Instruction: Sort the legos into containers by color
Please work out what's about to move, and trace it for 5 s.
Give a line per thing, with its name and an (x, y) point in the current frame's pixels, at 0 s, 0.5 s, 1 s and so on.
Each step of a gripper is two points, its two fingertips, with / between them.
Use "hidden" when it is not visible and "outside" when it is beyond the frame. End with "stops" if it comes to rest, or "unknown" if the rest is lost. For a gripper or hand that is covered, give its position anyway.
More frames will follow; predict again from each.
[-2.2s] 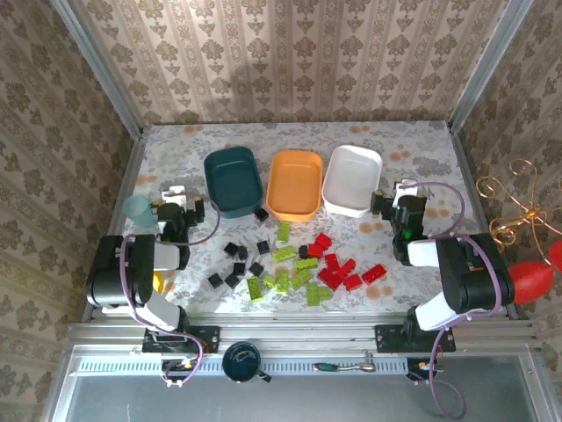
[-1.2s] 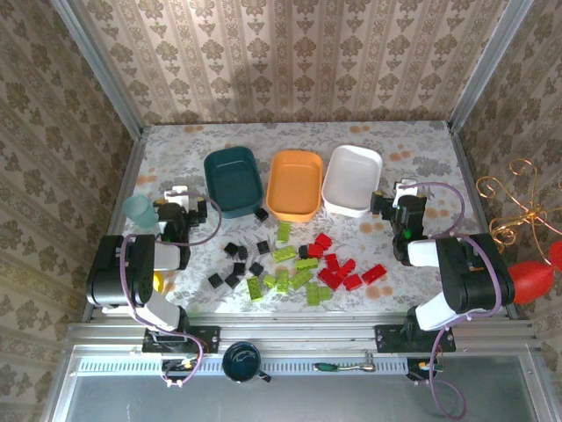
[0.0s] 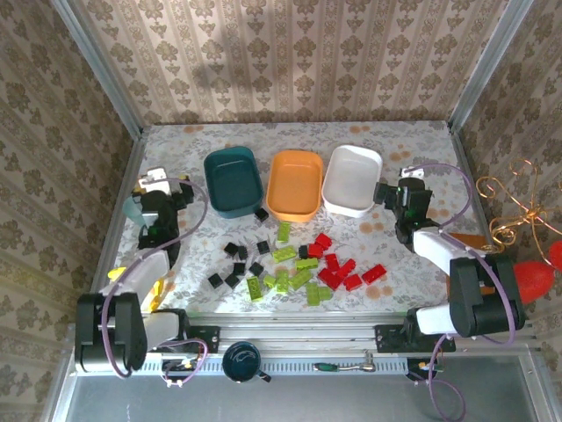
black lego brick: (215, 280) (215, 280) (215, 280) (215, 280) (215, 280) hidden hidden hidden hidden hidden (351, 206)
robot's left gripper: (145, 185)/(179, 177) (139, 206)/(148, 182) (178, 192)/(190, 177) (205, 226)/(222, 217) (198, 254)/(219, 246) (200, 283)/(219, 276) (203, 282)/(216, 277) (207, 279)/(216, 275) (290, 204)/(299, 203) (340, 185)/(354, 185) (301, 189)/(320, 189)
robot's right gripper: (384, 185)/(416, 190) (371, 171)/(396, 185) (322, 190)/(347, 195) (308, 206)/(331, 207) (308, 208)/(334, 206) (314, 224)/(341, 222) (317, 225)/(344, 223) (322, 226)/(350, 225) (346, 229)/(375, 232) (352, 234)/(382, 238) (357, 247)/(385, 254)

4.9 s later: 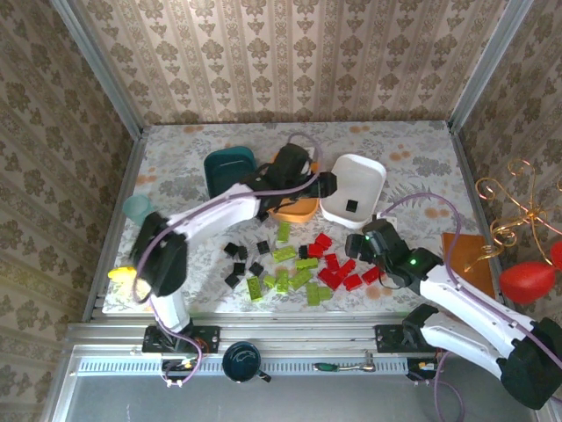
long red lego brick: (374, 273) (375, 275) (376, 278) (356, 251) (307, 215) (291, 203) stops
robot's left gripper: (317, 184)/(334, 184) (263, 224)/(291, 225) (248, 226)/(276, 225) (234, 229)/(262, 228) (229, 244)/(256, 243) (231, 257)/(257, 258) (251, 273)/(273, 281) (245, 287)/(268, 295) (241, 288)/(264, 294) (252, 285)/(265, 289) (249, 265)/(258, 267)
robot's right gripper: (353, 241)/(381, 245) (370, 261)/(393, 275) (373, 270)/(390, 281) (350, 227)/(359, 230) (290, 189)/(299, 189) (285, 184)/(308, 182) (316, 223)/(339, 223) (322, 227)/(345, 227) (327, 223)/(350, 225) (329, 223)/(353, 225) (332, 225)/(356, 226)

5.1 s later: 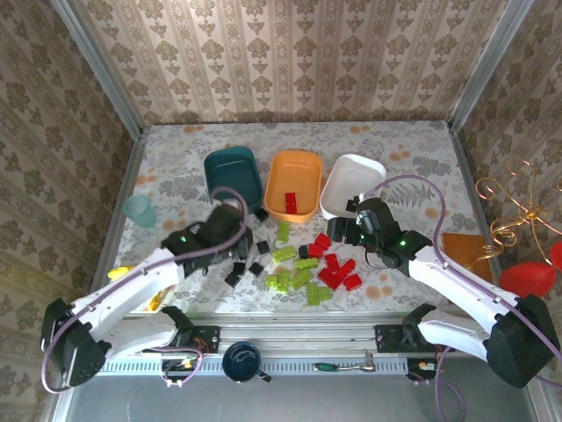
black lego brick: (232, 280) (232, 280) (232, 280) (232, 280) hidden hidden hidden hidden hidden hidden (337, 190)
robot's left gripper: (238, 237)/(248, 237) (231, 183)/(240, 182) (229, 180)/(251, 176) (226, 266)/(249, 267) (218, 283)/(241, 282) (219, 280)/(234, 281) (240, 263)/(251, 264) (305, 212)/(314, 214) (337, 187)/(354, 191) (310, 184)/(333, 188) (262, 239)/(290, 243)
robot's right gripper: (332, 225)/(356, 226) (335, 232)/(359, 233) (336, 234)/(360, 236) (338, 241)/(362, 243) (336, 241)/(359, 243) (336, 240)/(360, 242) (339, 238)/(362, 240) (350, 237)/(375, 240) (356, 243)/(381, 246) (345, 251)/(367, 254) (341, 258)/(363, 261)

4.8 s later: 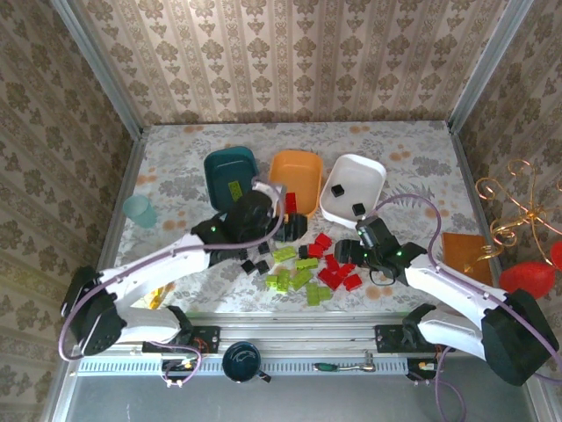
red lego brick: (352, 282) hidden hidden hidden hidden (292, 194) stops
robot's left gripper: (281, 216)/(305, 220) (252, 241)/(280, 244) (246, 244)/(274, 245) (239, 243)/(266, 241) (231, 250)/(256, 247) (223, 256)/(249, 253) (227, 260)/(250, 257) (242, 261)/(263, 261) (238, 258)/(257, 256) (236, 263)/(251, 262) (235, 265)/(246, 264)
robot's right gripper: (339, 251)/(362, 254) (343, 271)/(364, 273) (347, 284)/(366, 283) (344, 269)/(357, 268) (287, 199)/(299, 197) (279, 188)/(301, 186) (298, 228)/(322, 224) (329, 241)/(352, 240) (331, 245)/(355, 244) stops

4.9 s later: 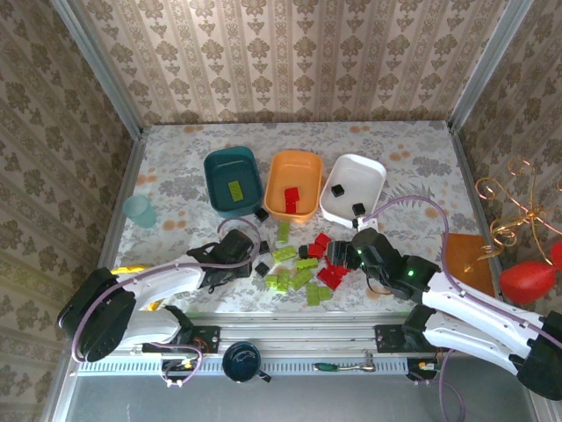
robot's left gripper: (234, 265)/(246, 264) (272, 229)/(281, 229) (341, 182)/(351, 183) (337, 185)/(356, 187) (291, 202)/(314, 205) (263, 230)/(286, 233) (253, 235)/(276, 238) (240, 239)/(268, 241) (224, 249)/(252, 250) (221, 256)/(248, 255) (226, 257)/(246, 255)
robot's right gripper: (332, 245)/(356, 243) (343, 239)/(367, 239) (351, 243)/(376, 245) (350, 247)/(375, 248) (347, 253)/(371, 256) (343, 255)/(362, 263) (346, 261)/(355, 266) (352, 241)/(359, 244) (297, 186)/(303, 186) (286, 174)/(308, 171) (287, 194)/(311, 189)

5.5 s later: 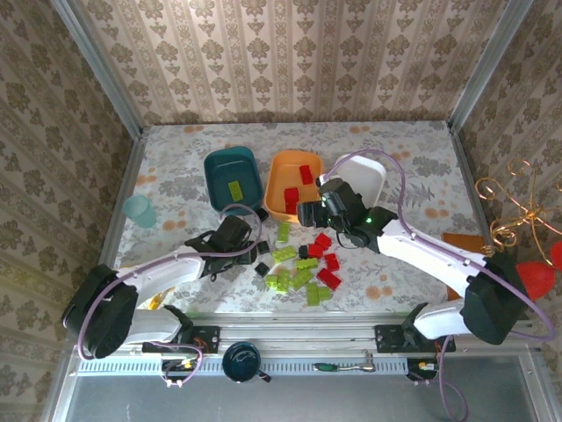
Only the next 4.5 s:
small green lego brick: (271, 281) (271, 281) (271, 281) (271, 281) (271, 281) (271, 281) hidden hidden hidden (232, 203)
robot's left gripper: (235, 250)/(251, 249) (240, 250)/(246, 250) (301, 192)/(307, 193) (340, 184)/(353, 185) (319, 180)/(339, 183) (251, 226)/(279, 230) (213, 235)/(242, 236) (209, 238)/(239, 238) (207, 237)/(237, 237) (204, 238)/(235, 236)
robot's right gripper: (303, 209)/(327, 205) (313, 210)/(338, 206) (340, 230)/(365, 231) (349, 239)/(374, 241) (336, 249)/(360, 249) (291, 267)/(309, 259) (264, 284)/(276, 272) (266, 287)/(275, 276) (266, 278)/(270, 272) (234, 202)/(239, 199)

